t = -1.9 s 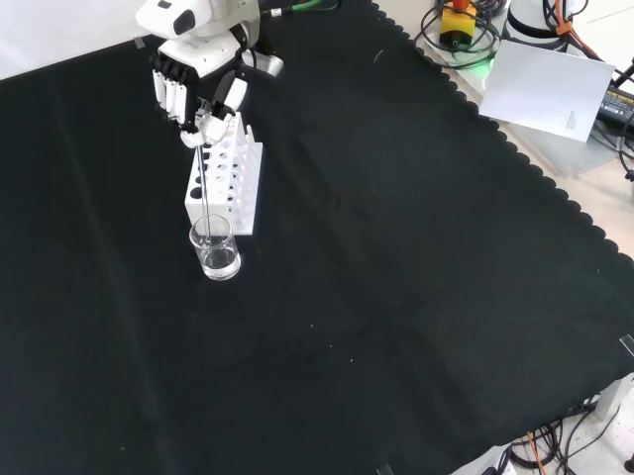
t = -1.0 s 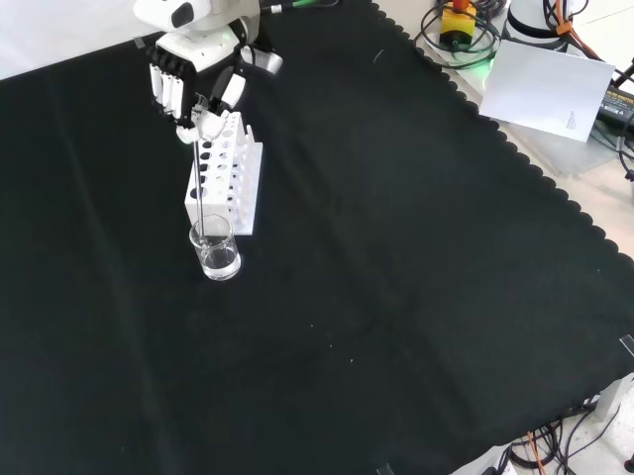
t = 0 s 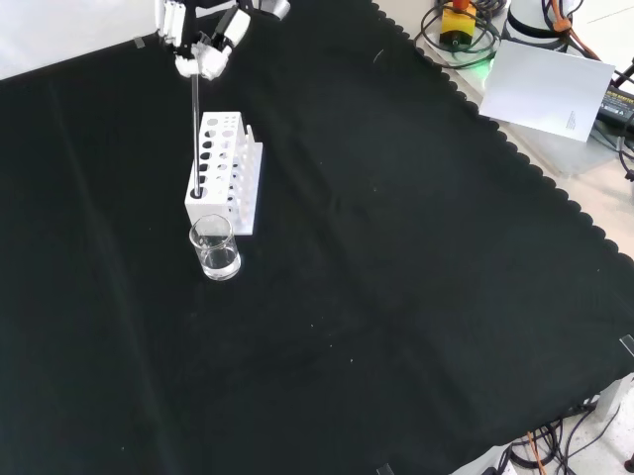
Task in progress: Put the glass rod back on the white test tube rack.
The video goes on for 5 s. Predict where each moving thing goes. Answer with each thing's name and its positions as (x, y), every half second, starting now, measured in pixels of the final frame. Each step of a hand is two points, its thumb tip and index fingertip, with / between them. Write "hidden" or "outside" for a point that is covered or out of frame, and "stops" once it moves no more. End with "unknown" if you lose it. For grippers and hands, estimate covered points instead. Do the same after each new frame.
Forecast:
glass rod: (196, 121) (184, 94) (172, 68) (166, 49) (170, 40) (177, 35) (196, 45) (204, 42) (209, 48) (208, 57) (200, 60)
white five-fingered robot hand: (206, 72)/(187, 70) (194, 48)/(176, 45) (182, 24)/(164, 20) (175, 10)/(157, 5) outside outside (211, 3)/(196, 0) (216, 0)/(200, 0) (222, 7)/(204, 1) (220, 16)/(201, 9) (212, 20)/(193, 14)

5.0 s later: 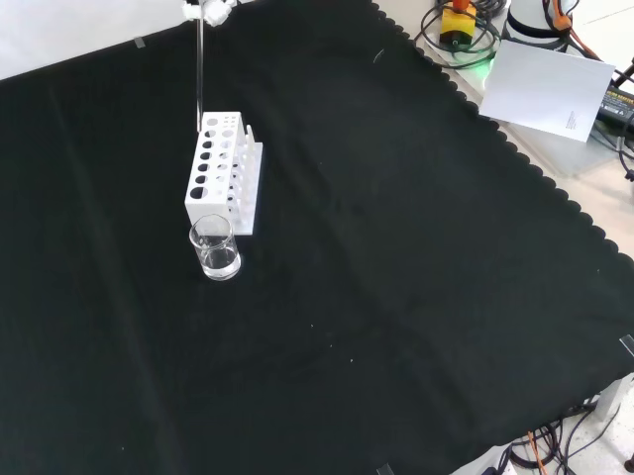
glass rod: (200, 60) (204, 57) (206, 64) (208, 70) (212, 74) (213, 78) (211, 81) (210, 89) (210, 101) (210, 109) (209, 117)
white five-fingered robot hand: (212, 20)/(193, 14) (216, 18)/(197, 11) (218, 23)/(199, 17) (220, 29)/(201, 24) (224, 32)/(204, 27) (223, 35)/(204, 31) (221, 38)/(202, 34) (219, 46)/(201, 43) (219, 58)/(201, 55) (217, 67)/(200, 65) (215, 76)/(198, 75)

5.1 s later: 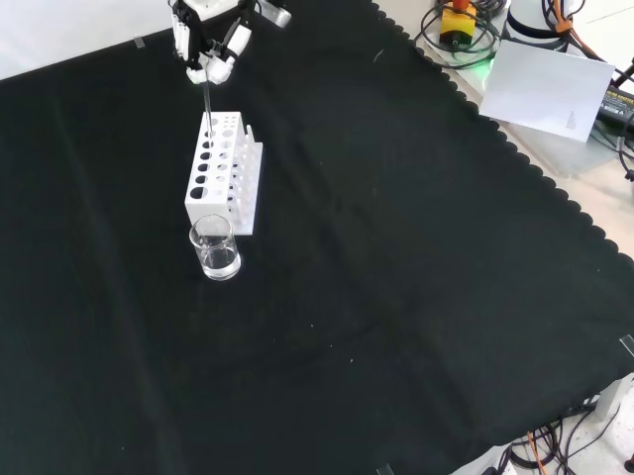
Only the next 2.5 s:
glass rod: (209, 119) (210, 125) (209, 127) (209, 131) stops
white five-fingered robot hand: (215, 78)/(198, 77) (216, 85)/(199, 85) (215, 87)/(198, 87) (214, 91)/(196, 92) (211, 92)/(189, 92) (209, 83)/(183, 83)

